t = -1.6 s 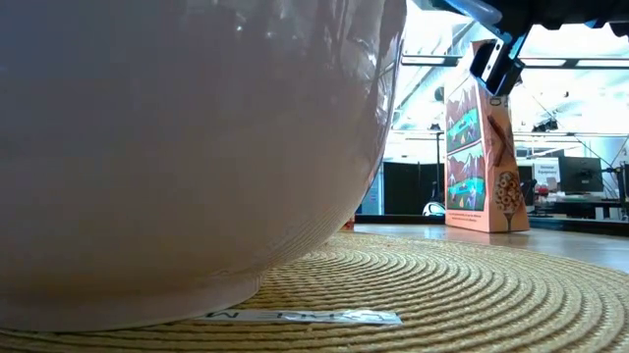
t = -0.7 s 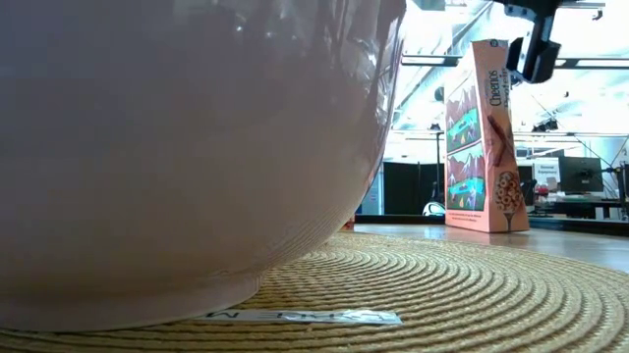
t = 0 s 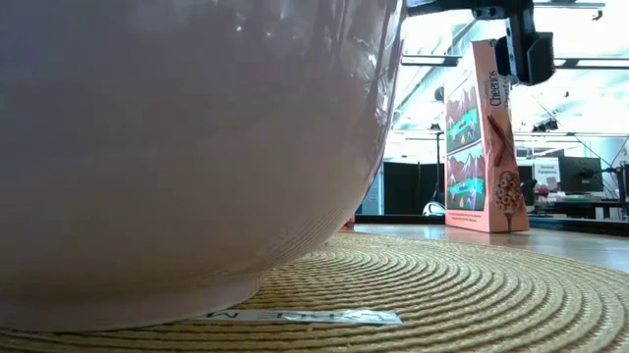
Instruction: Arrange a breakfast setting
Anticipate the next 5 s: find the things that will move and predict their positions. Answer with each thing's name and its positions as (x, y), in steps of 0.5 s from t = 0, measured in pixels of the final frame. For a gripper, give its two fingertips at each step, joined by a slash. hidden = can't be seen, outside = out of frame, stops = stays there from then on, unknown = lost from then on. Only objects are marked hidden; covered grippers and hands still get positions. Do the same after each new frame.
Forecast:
spoon with lavender handle: (414, 3) (429, 19) (444, 34) (498, 64) (511, 134) (515, 211) (518, 241) (526, 262) (525, 263) (524, 263) (539, 278)
robot's right gripper: (390, 2)/(390, 2) (394, 32)/(394, 32) (416, 43)/(416, 43) (440, 82)/(440, 82) (462, 152)/(462, 152) (453, 216)/(453, 216) (445, 243)/(445, 243) (451, 258)/(456, 262) (454, 260)/(460, 264) (455, 261)/(461, 266) (468, 272)/(475, 277)

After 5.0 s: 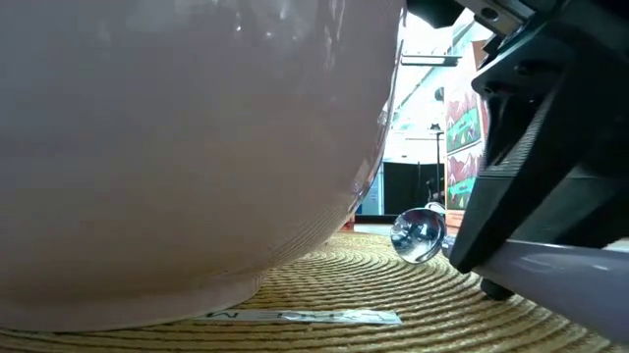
spoon with lavender handle: (539, 278) (537, 280) (506, 286) (476, 292) stops
robot's left gripper: outside outside outside outside outside outside outside outside outside (181, 29)/(173, 17) (153, 51)/(141, 40)
robot's right gripper: (468, 272)/(475, 277) (456, 276)/(463, 281) (431, 260)/(464, 285) (432, 255)/(474, 287) (456, 104)/(482, 126) (494, 56)/(507, 65) (502, 33)/(513, 39) (504, 12)/(512, 21) (509, 59)/(516, 70) (501, 71)/(509, 81) (498, 78)/(506, 88)

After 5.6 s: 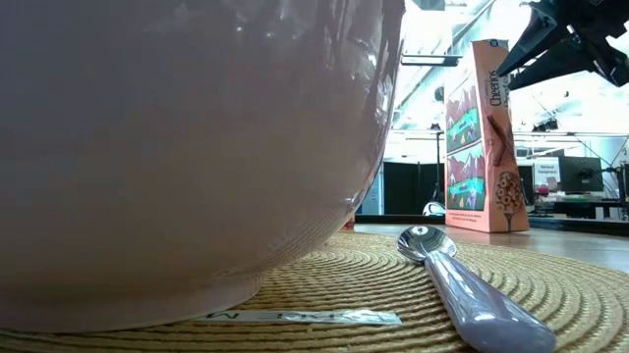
robot's left gripper: (143, 52)/(130, 41) (150, 59)/(140, 49) stops
robot's right gripper: (497, 77)/(505, 87) (502, 83)/(511, 93) (496, 96)/(506, 104) (491, 148)/(504, 152) (493, 176)/(507, 179) (478, 187)/(520, 194) (474, 209)/(532, 219) (482, 212)/(537, 221) (470, 199)/(518, 204) (467, 196)/(514, 198) (478, 199)/(508, 200)

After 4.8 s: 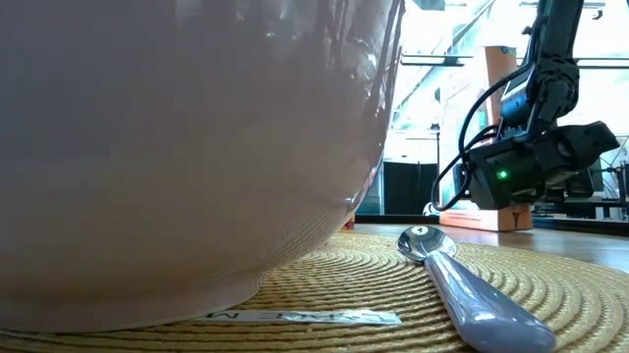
orange Cheerios box: (484, 144) (490, 145) (493, 144) (493, 134) (479, 110) (466, 86) (447, 41) (437, 15) (437, 12) (436, 11) (432, 13)
robot's right gripper: (474, 197)/(510, 199) (483, 201)/(504, 202) (486, 200)/(505, 201) (489, 191)/(509, 192) (488, 176)/(507, 177) (477, 133)/(494, 133) (465, 80)/(478, 81) (469, 23)/(476, 27) outside outside outside

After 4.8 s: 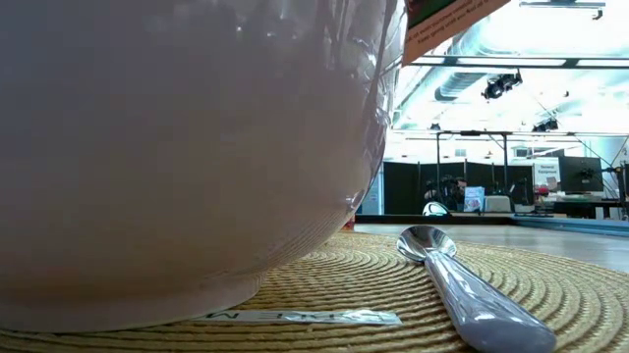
orange Cheerios box: (433, 12) (429, 14) (423, 18) (418, 16) (414, 9) (412, 6) hidden hidden hidden hidden hidden
robot's left gripper: (150, 61)/(140, 51) (150, 61)/(140, 51) (150, 61)/(140, 52) (150, 61)/(140, 52) (156, 30)/(147, 18) (162, 28)/(154, 16) (163, 28)/(154, 15) (162, 27)/(154, 14) (162, 27)/(154, 14) (160, 22)/(151, 8) (161, 17)/(151, 3)

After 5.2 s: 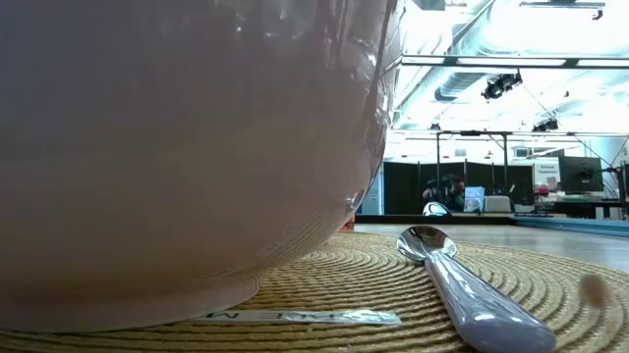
orange Cheerios box: hidden (412, 4) (415, 10) (417, 19) (427, 28) (444, 35) (449, 32) (436, 19) (428, 12) hidden hidden
small brown cereal piece: (594, 290) (555, 264) stops
robot's left gripper: (161, 17)/(152, 3) (161, 16)/(152, 2) (161, 16)/(152, 1) (162, 15)/(153, 1) (162, 15)/(153, 1) (161, 15)/(153, 0) (161, 4)/outside stops
robot's right gripper: outside outside outside outside (488, 17)/(479, 13) (515, 22)/(504, 20) (517, 13)/(506, 14) outside outside outside outside

